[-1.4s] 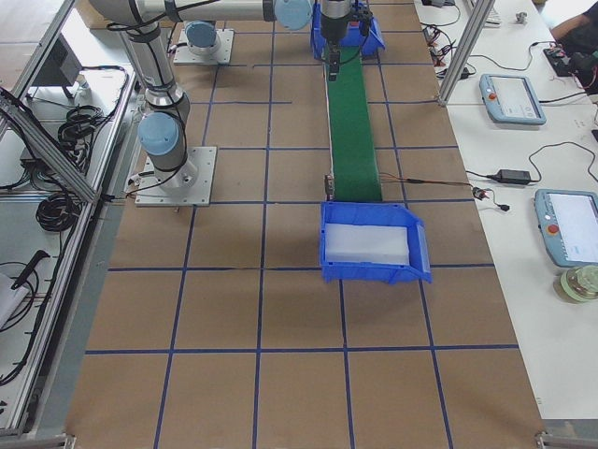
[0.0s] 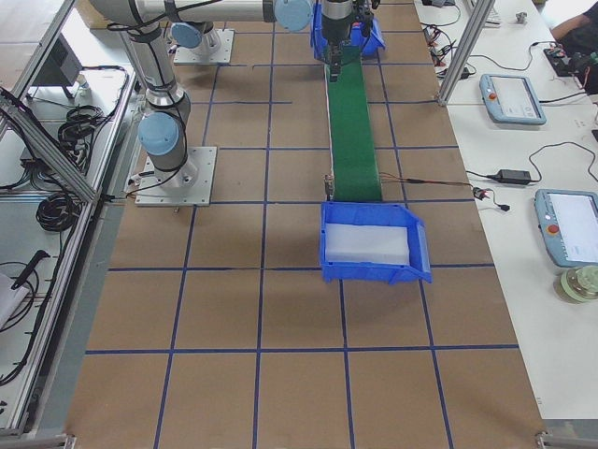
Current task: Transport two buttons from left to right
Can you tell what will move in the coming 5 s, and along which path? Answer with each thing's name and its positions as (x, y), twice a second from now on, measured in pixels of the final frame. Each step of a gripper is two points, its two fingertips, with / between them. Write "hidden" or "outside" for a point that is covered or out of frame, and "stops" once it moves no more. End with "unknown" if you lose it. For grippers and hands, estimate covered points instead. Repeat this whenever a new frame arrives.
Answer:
left gripper: (334, 81)/(334, 71) (332, 83)/(333, 72) (331, 84)/(332, 73) (330, 84)/(331, 73) (330, 85)/(331, 73) (332, 86)/(330, 74) (334, 88)/(329, 75) (338, 91)/(328, 78) (345, 95)/(327, 83) (351, 99)/(326, 88) (357, 103)/(328, 95)
right gripper: (353, 34)/(353, 28) (352, 42)/(352, 36) (352, 51)/(352, 45) (351, 45)/(351, 39) (350, 31)/(350, 25) (350, 32)/(350, 26) (350, 32)/(350, 27) stops

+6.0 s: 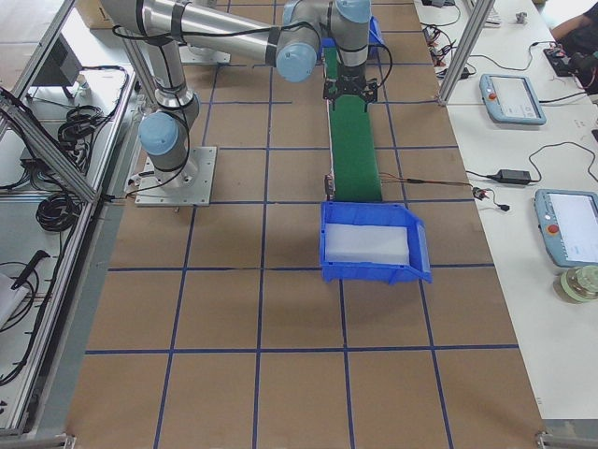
left gripper: (366, 111)/(334, 109) (371, 126)/(340, 127) (371, 137)/(342, 139) (371, 149)/(343, 151) stops
right gripper: (347, 34)/(347, 28) (347, 16)/(347, 12) (349, 34)/(349, 29) (351, 54)/(351, 49) (351, 57)/(351, 50) (352, 55)/(352, 47) (353, 50)/(353, 40) outside outside outside outside

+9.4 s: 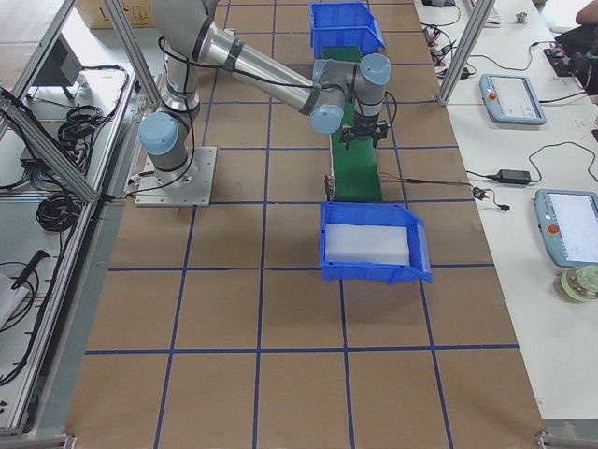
yellow push button: hidden hidden hidden (359, 130) (359, 133) (360, 136) (360, 139) (361, 142) (362, 145) stops

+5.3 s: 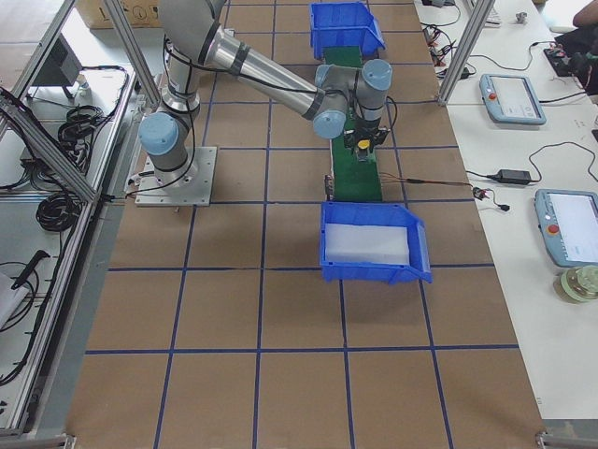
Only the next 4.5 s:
yellow push button: (363, 150) (365, 150) (369, 170) (373, 192) (369, 213) (366, 234) (363, 254) stops
left gripper: (371, 152)/(354, 154) (372, 152)/(358, 154) (376, 173)/(362, 175) (380, 196)/(365, 197) (379, 216)/(360, 218) (378, 235)/(355, 238) (377, 255)/(349, 258) (381, 219)/(352, 224) (384, 183)/(355, 189) (388, 148)/(358, 155)

